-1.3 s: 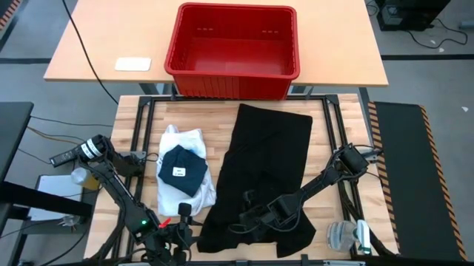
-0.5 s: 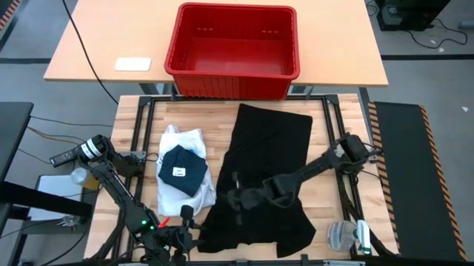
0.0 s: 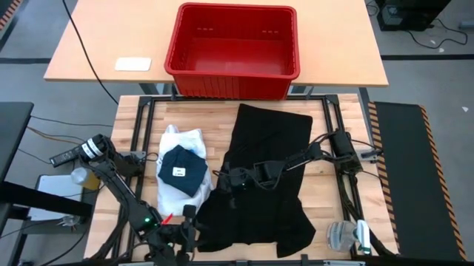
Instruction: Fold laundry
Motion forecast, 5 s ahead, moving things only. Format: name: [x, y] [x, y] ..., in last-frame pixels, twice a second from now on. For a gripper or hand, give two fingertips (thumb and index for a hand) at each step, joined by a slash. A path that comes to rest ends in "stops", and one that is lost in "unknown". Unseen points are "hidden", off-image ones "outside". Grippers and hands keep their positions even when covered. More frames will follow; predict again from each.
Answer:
robot's left gripper: [210, 229]/[208, 241] [229, 229]/[228, 240] [251, 205]/[251, 216] [264, 173]/[264, 183] [270, 177]/[267, 187] [268, 199]/[263, 209] [262, 199]/[256, 208] [257, 199]/[251, 208] [256, 199]/[250, 207] [260, 195]/[254, 204] [254, 199]/[249, 208]
robot's right gripper: [217, 192]/[216, 189] [245, 207]/[244, 195] [284, 208]/[287, 199] [300, 171]/[305, 165] [303, 137]/[309, 135] [302, 131]/[308, 129] [307, 122]/[313, 122] [306, 120]/[312, 121] [308, 120]/[308, 120] [297, 111]/[297, 111] [272, 111]/[272, 111]

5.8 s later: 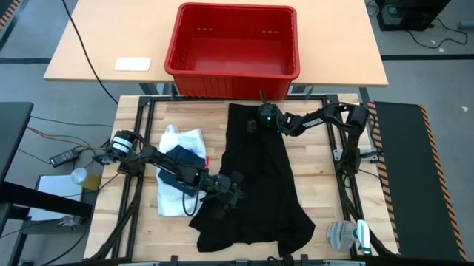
robot's left gripper: [247, 199]/[242, 208] [245, 194]/[242, 203] [228, 190]/[224, 200] [229, 201]/[226, 212] [228, 201]/[225, 212] [228, 201]/[225, 212] [228, 201]/[225, 212] [230, 206]/[226, 217] [235, 218]/[230, 229] stops
robot's right gripper: [250, 118]/[254, 116] [247, 125]/[255, 117] [263, 186]/[266, 174] [280, 220]/[280, 207] [313, 236]/[318, 227] [311, 232]/[316, 224] [315, 214]/[316, 213] [340, 198]/[340, 197] [329, 198]/[330, 198] [271, 190]/[271, 190] [252, 184]/[254, 180]

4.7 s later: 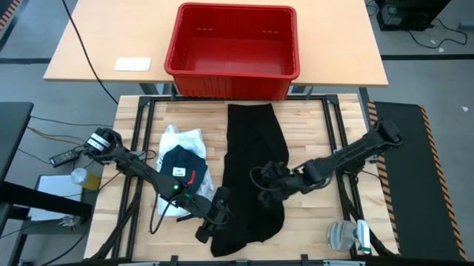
robot's left gripper: [235, 218]/[230, 229] [235, 218]/[230, 228] [233, 215]/[229, 226] [230, 221]/[226, 232] [228, 222]/[225, 233] [228, 224]/[225, 234] [228, 224]/[225, 235] [228, 225]/[225, 236] [225, 225]/[223, 236] [228, 220]/[225, 231] [240, 204]/[238, 214]
robot's right gripper: [257, 186]/[258, 185] [249, 191]/[253, 182] [259, 215]/[263, 205] [269, 203]/[271, 195] [264, 204]/[262, 195] [265, 201]/[263, 194] [267, 194]/[267, 194] [257, 208]/[257, 208] [235, 222]/[235, 221] [237, 237]/[233, 225] [256, 219]/[257, 204]

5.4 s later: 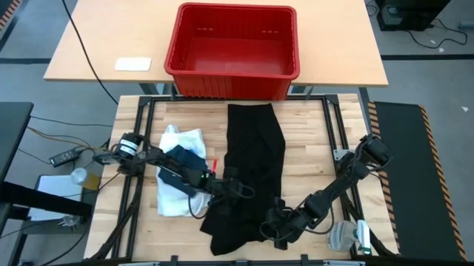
robot's left gripper: [242, 190]/[241, 199] [242, 194]/[238, 204] [253, 193]/[251, 203] [250, 196]/[248, 205] stops
robot's right gripper: [263, 232]/[263, 220] [277, 238]/[276, 228] [275, 183]/[279, 175] [260, 140]/[265, 135] [260, 142]/[265, 137] [264, 139]/[266, 136] [266, 137]/[266, 137] [261, 135]/[261, 134] [267, 142]/[272, 138] [268, 140]/[269, 140] [261, 140]/[262, 140]

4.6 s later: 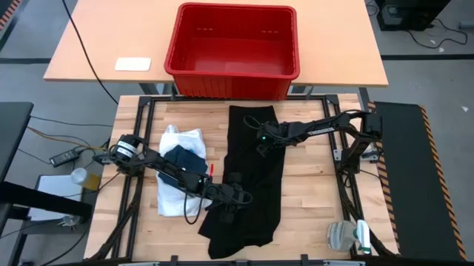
robot's left gripper: [249, 197]/[247, 206] [249, 197]/[247, 206] [249, 197]/[247, 207] [248, 197]/[246, 207] [243, 157]/[244, 169] [242, 129]/[244, 139] [244, 113]/[243, 122] [247, 112]/[244, 120] [248, 108]/[246, 116] [246, 111]/[244, 119] [239, 121]/[239, 130]
robot's right gripper: [268, 141]/[268, 140] [259, 138]/[259, 138] [260, 121]/[260, 121] [253, 130]/[258, 126] [256, 137]/[262, 130] [256, 166]/[259, 158] [256, 157]/[259, 150] [256, 152]/[258, 146] [256, 153]/[257, 147] [254, 145]/[257, 138] [250, 124]/[253, 117]

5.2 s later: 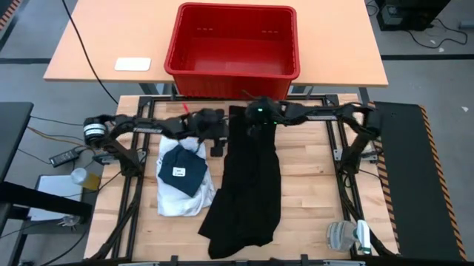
hand on the right: outside outside outside outside [267, 258]/[273, 253] [268, 251]/[273, 247] [269, 249]/[274, 245] [272, 253]/[278, 249] [276, 257]/[281, 253] [272, 251]/[279, 248] [271, 240]/[278, 234]
robot's left gripper: [235, 130]/[234, 139] [231, 142]/[230, 151] [229, 144]/[229, 153] [229, 144]/[229, 153] [228, 144]/[228, 153] [228, 144]/[228, 153] [228, 145]/[228, 154] [228, 145]/[228, 154] [233, 150]/[232, 159] [237, 153]/[237, 161] [237, 155]/[237, 163]
robot's right gripper: [246, 122]/[249, 115] [246, 122]/[248, 116] [249, 123]/[250, 118] [250, 123]/[250, 123] [247, 115]/[247, 115] [246, 125]/[245, 118] [250, 124]/[248, 118] [250, 120]/[250, 119] [253, 118]/[253, 118] [240, 106]/[240, 106] [244, 99]/[245, 98]

